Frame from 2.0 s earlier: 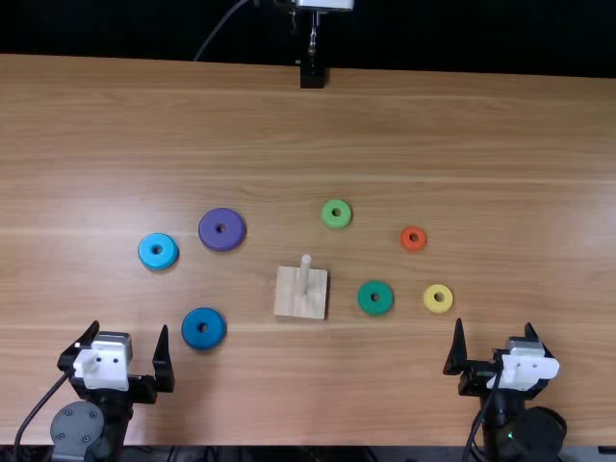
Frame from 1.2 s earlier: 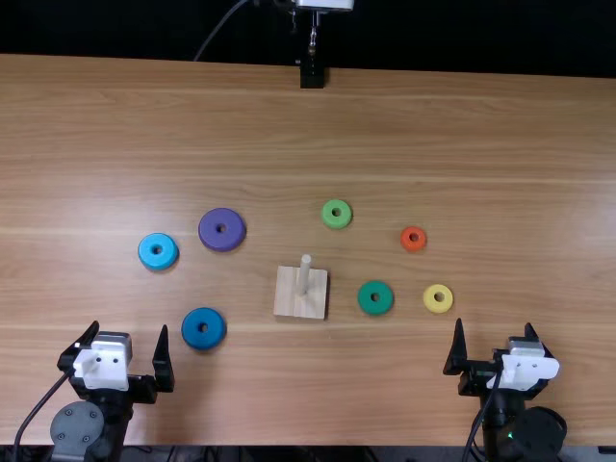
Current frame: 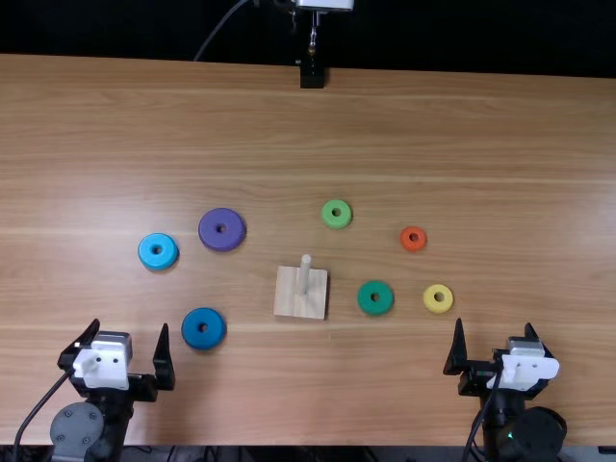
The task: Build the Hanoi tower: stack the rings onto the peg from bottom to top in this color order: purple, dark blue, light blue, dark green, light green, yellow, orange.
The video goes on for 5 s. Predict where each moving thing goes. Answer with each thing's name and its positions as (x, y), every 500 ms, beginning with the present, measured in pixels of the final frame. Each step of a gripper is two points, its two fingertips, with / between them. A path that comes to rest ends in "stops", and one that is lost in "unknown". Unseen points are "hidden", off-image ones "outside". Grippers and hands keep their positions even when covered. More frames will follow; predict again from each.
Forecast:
robot's left gripper: (102, 320)/(166, 325) (98, 276)/(166, 282) (131, 225)/(202, 241) (97, 241)/(170, 253) (118, 241)/(186, 259) (136, 218)/(205, 241) (126, 217)/(198, 243) (124, 224)/(197, 251) (136, 237)/(206, 265) (141, 242)/(204, 260) (160, 215)/(217, 228)

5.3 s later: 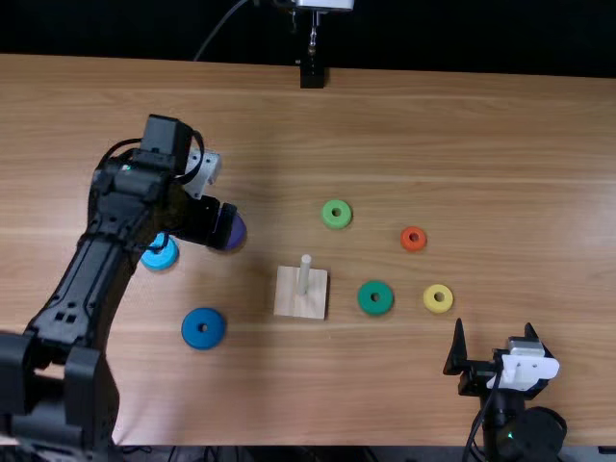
purple ring: (222, 229) hidden (222, 229) (222, 229) (222, 229) (220, 228) (218, 228) (221, 228) (219, 230) (207, 239) (215, 226)
robot's left gripper: (173, 217)/(228, 231) (187, 226)/(239, 247) (200, 218)/(250, 238) (200, 220)/(250, 237) (187, 218)/(238, 232) (189, 220)/(239, 235) (190, 217)/(240, 232) (199, 220)/(241, 233) (199, 222)/(241, 235) (184, 232)/(232, 243) (191, 218)/(244, 228)

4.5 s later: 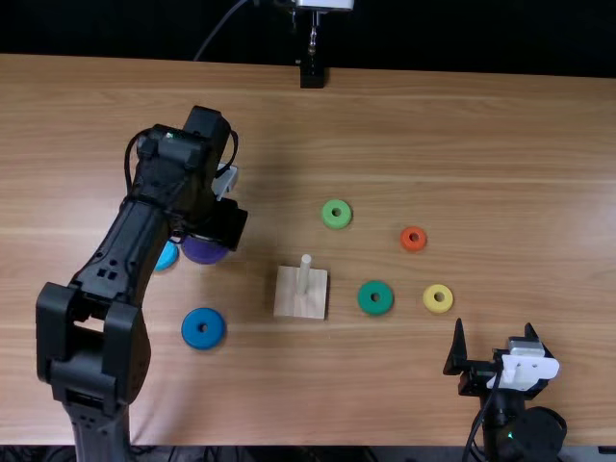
purple ring: (206, 240) (217, 227) (253, 238) (273, 246) (293, 255) (300, 260) (304, 258) (306, 259) (303, 288) stops
robot's left gripper: (183, 233)/(231, 245) (195, 219)/(248, 229) (228, 230)/(283, 239) (255, 244)/(310, 255) (268, 245)/(324, 256) (275, 249)/(331, 260) (279, 247)/(334, 258) (282, 247)/(337, 258) (282, 260)/(344, 272) (265, 240)/(329, 246) (226, 182)/(288, 178)

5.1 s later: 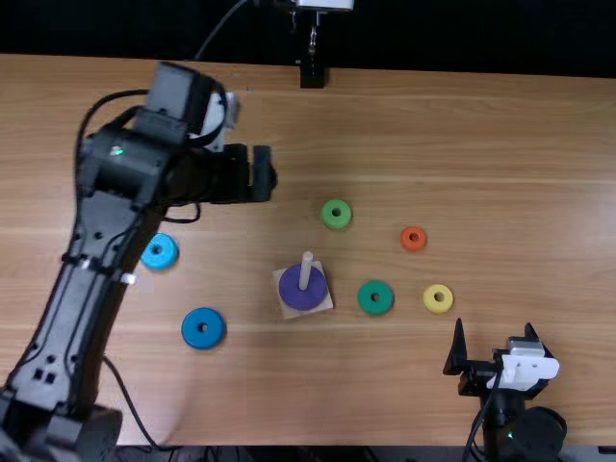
robot's left gripper: (211, 183)/(274, 178) (174, 220)/(236, 224) (145, 265)/(207, 281) (163, 308)/(219, 329) (171, 292)/(228, 308) (167, 312)/(224, 326) (175, 327)/(229, 342) (175, 331)/(229, 346) (175, 331)/(229, 346) (182, 329)/(226, 342) (193, 320)/(232, 331)

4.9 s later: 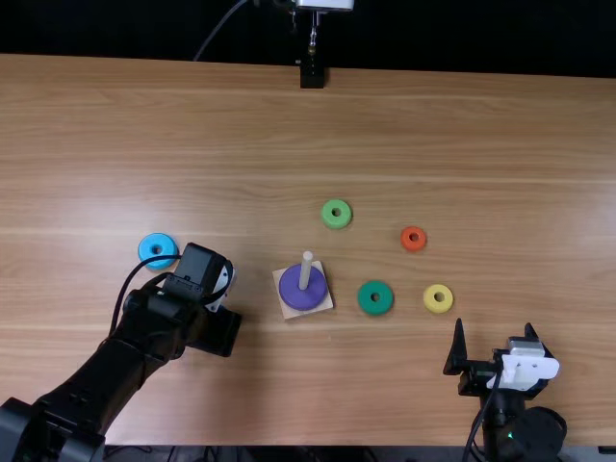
dark blue ring: hidden hidden (218, 273) (251, 253) (272, 253) (293, 252) (305, 252) (303, 254) (299, 259) (296, 271) (298, 286)
robot's left gripper: (191, 323)/(230, 334) (192, 297)/(235, 309) (193, 271)/(239, 282) (230, 251)/(279, 261) (264, 259)/(313, 268) (285, 258)/(332, 268) (288, 254)/(335, 264) (281, 252)/(328, 261) (274, 262)/(321, 270) (271, 263)/(323, 272) (269, 259)/(328, 269)

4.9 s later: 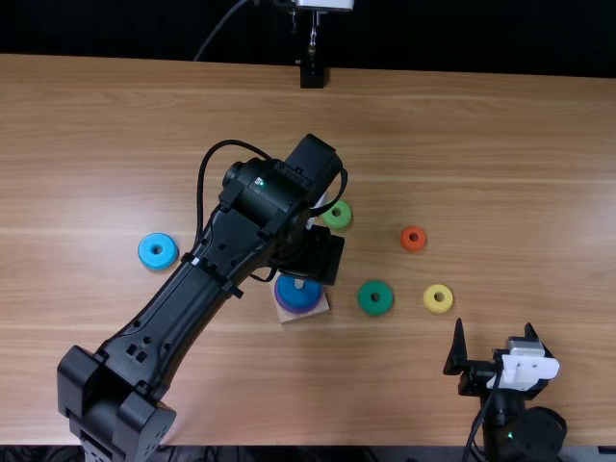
robot's left gripper: (268, 262)/(326, 272) (268, 213)/(329, 219) (170, 181)/(231, 170) (132, 231)/(191, 230) (124, 231)/(183, 235) (117, 239)/(174, 249) (124, 244)/(179, 253) (128, 249)/(182, 258) (131, 249)/(184, 257) (147, 246)/(184, 249) (145, 261)/(184, 261)

